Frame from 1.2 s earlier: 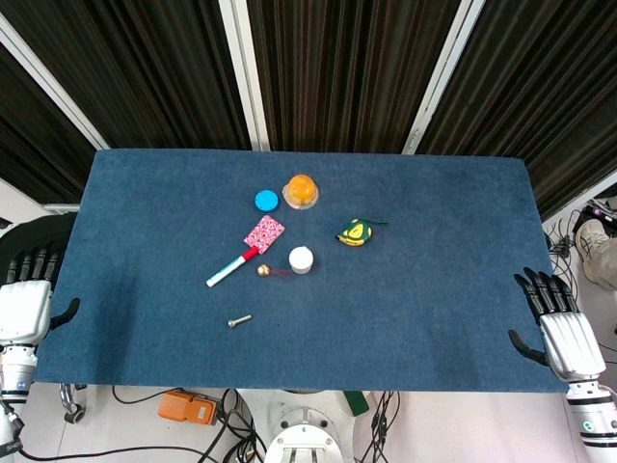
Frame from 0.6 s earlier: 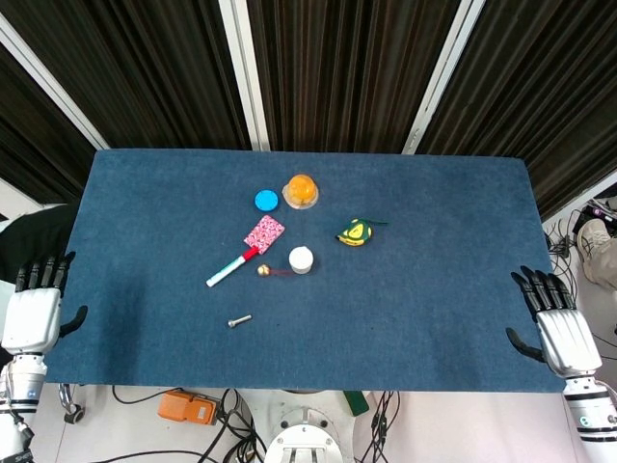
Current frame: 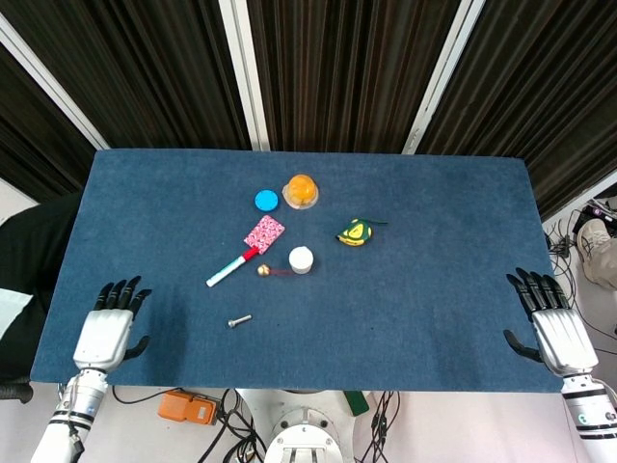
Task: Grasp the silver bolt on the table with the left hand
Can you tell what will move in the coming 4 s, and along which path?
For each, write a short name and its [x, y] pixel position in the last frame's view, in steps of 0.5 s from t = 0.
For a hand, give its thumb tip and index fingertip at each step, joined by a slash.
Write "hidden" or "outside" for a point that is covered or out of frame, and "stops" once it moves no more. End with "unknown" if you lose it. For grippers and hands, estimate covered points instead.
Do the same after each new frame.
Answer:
silver bolt: [239, 321] [239, 321] [239, 321] [239, 321] [239, 321] [239, 321] [239, 320] [236, 317] [228, 309]
left robot hand: [148, 338]/[149, 291] [194, 334]/[201, 298] [224, 331]/[229, 300] [233, 327]/[237, 308] [234, 325]/[237, 313] [235, 325]/[237, 316] [235, 324]/[236, 316] [232, 320]/[233, 314] [223, 312]/[224, 306]

